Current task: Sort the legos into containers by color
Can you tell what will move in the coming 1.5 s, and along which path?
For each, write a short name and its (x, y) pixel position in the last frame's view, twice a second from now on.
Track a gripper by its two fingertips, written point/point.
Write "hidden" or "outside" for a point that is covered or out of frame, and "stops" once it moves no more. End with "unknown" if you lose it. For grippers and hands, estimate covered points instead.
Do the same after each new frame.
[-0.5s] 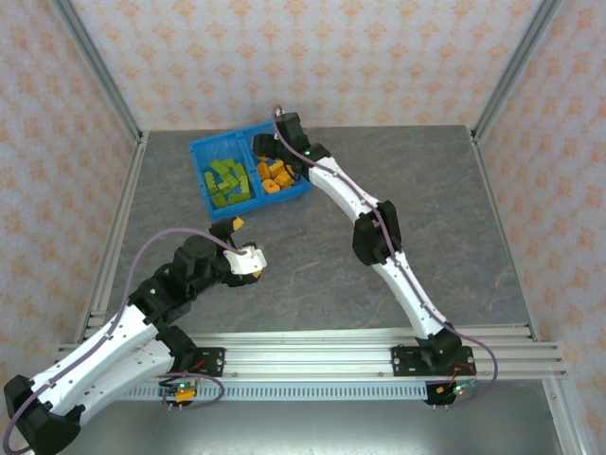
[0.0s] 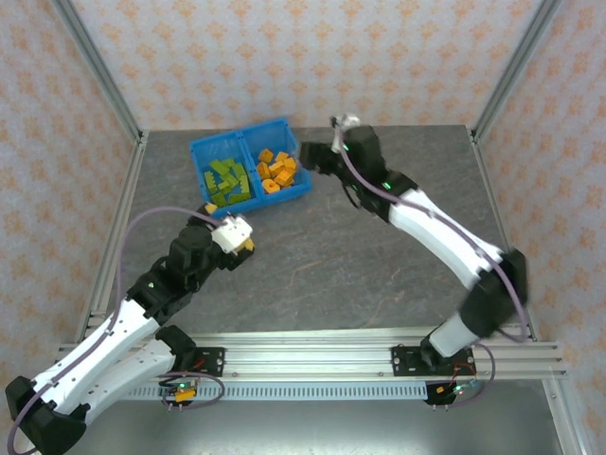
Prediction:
robot's left gripper: (217, 209)/(246, 236) (178, 226)/(216, 228) (172, 225)/(207, 223) (176, 217)/(209, 213)
robot's right gripper: (304, 146)/(330, 145) (415, 212)/(451, 226) (430, 210)/(460, 225) (422, 208)/(453, 221)

